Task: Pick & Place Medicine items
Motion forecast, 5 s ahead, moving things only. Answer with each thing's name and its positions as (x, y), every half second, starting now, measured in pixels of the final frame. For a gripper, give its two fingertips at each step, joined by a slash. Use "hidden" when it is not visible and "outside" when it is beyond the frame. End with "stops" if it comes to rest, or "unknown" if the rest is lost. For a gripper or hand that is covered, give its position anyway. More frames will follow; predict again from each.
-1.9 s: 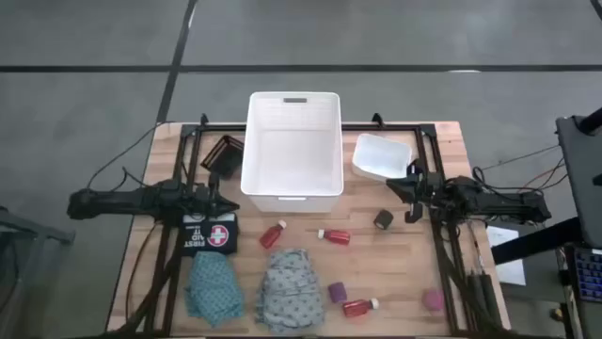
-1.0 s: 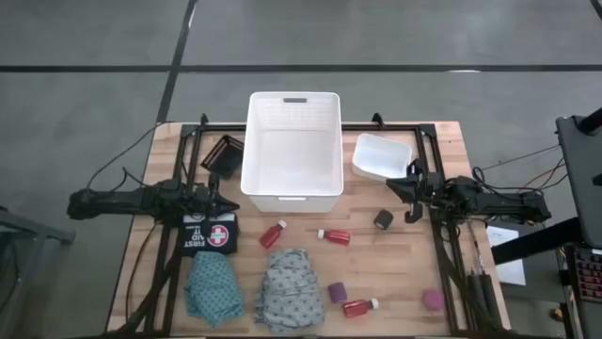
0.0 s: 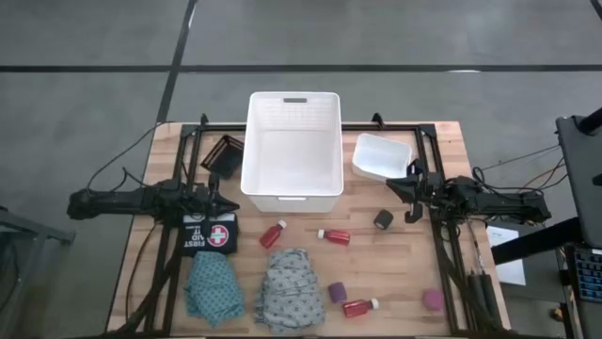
robot's right gripper: (385, 183)/(385, 181) (385, 183)/(385, 181) (386, 193)/(385, 191) (385, 195)/(384, 194) (416, 178)/(414, 178) (425, 177)/(423, 176) (393, 188)/(391, 187) (373, 198)/(372, 197) (361, 204)/(361, 202) (358, 206)/(358, 203) (353, 209)/(352, 207)

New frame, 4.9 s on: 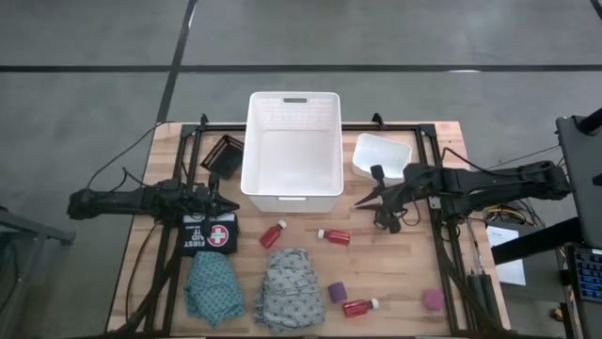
robot's right gripper: (354, 209)/(353, 206) (352, 188)/(353, 186) (374, 196)/(374, 194) (385, 200)/(386, 199) (388, 208)/(387, 206) (391, 215)/(390, 212) (389, 217)/(386, 205) (391, 221)/(386, 203) (391, 217)/(381, 203) (392, 220)/(382, 207) (390, 226)/(380, 212)

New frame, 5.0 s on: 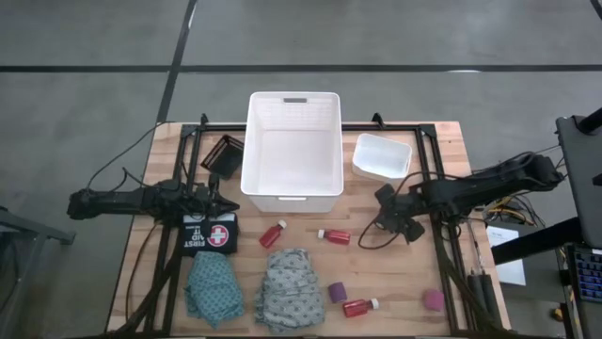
black bandage roll: (383, 219) (381, 219) (379, 219) (372, 199) hidden hidden hidden hidden (391, 170) hidden hidden
robot's right gripper: (390, 226)/(380, 212) (389, 227)/(380, 215) (385, 225)/(377, 214) (365, 204)/(367, 190) (373, 173)/(383, 165) (388, 164)/(401, 162) (388, 158)/(400, 159) (387, 165)/(399, 169) (388, 164)/(401, 168) (386, 163)/(402, 168) (372, 160)/(388, 161)

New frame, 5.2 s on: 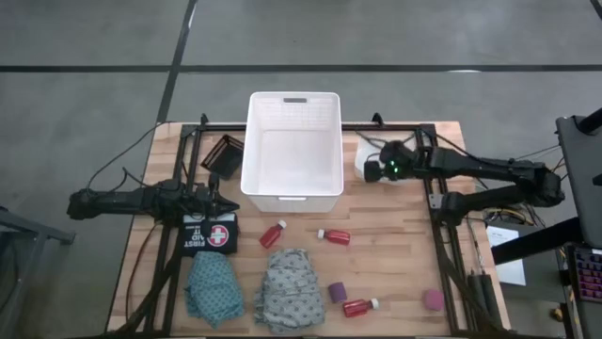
robot's right gripper: (365, 173)/(381, 171) (361, 212)/(375, 208) (347, 246)/(364, 240) (332, 276)/(351, 269) (331, 292)/(348, 287) (330, 294)/(346, 289) (331, 294)/(345, 290) (331, 295)/(345, 290) (332, 294)/(343, 291) (344, 269)/(357, 266) (368, 226)/(380, 220)

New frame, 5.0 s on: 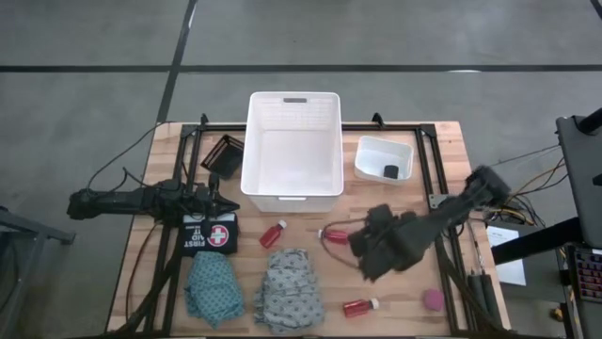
robot's right gripper: (368, 226)/(380, 220) (368, 202)/(381, 200) (374, 199)/(387, 198) (383, 168)/(394, 168) (377, 157)/(387, 159) (376, 164)/(387, 166) (373, 162)/(389, 166) (372, 159)/(388, 162) (369, 177)/(385, 179) (373, 208)/(393, 208) (381, 240)/(402, 242)

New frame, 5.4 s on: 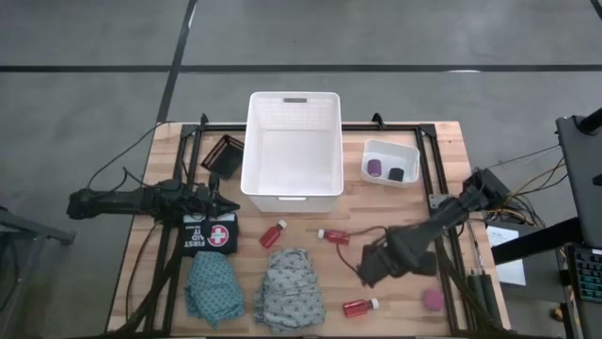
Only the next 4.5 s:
robot's right gripper: (389, 267)/(412, 270) (411, 293)/(434, 298) (412, 299)/(433, 303) (422, 304)/(443, 311) (426, 299)/(447, 306) (425, 299)/(445, 305) (424, 298)/(444, 305) (426, 300)/(441, 304) (426, 299)/(440, 303) (406, 280)/(420, 282)

